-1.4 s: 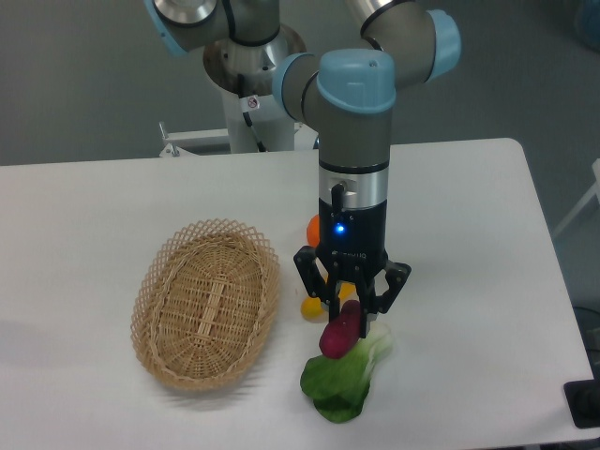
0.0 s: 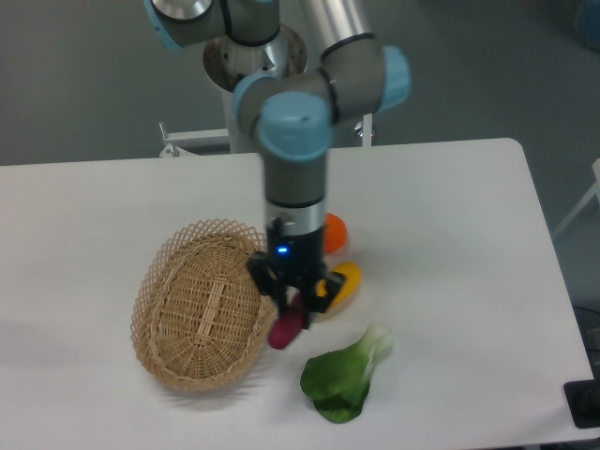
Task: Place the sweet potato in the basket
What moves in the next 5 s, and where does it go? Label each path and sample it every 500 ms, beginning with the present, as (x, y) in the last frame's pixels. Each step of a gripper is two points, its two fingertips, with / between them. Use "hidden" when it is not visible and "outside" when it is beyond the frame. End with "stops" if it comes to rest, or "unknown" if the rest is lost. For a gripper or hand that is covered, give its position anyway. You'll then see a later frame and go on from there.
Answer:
purple sweet potato: (289, 323) (243, 310) (223, 308) (243, 319) stops
gripper: (313, 325)/(287, 317) (253, 309)/(234, 298) (235, 305)/(218, 293) (236, 315)/(205, 292) (242, 331)/(202, 306) (315, 324)/(265, 306) (400, 285)/(348, 266) (435, 242)/(383, 215) (429, 237)/(376, 210) (435, 241)/(383, 214) (436, 242)/(383, 214)

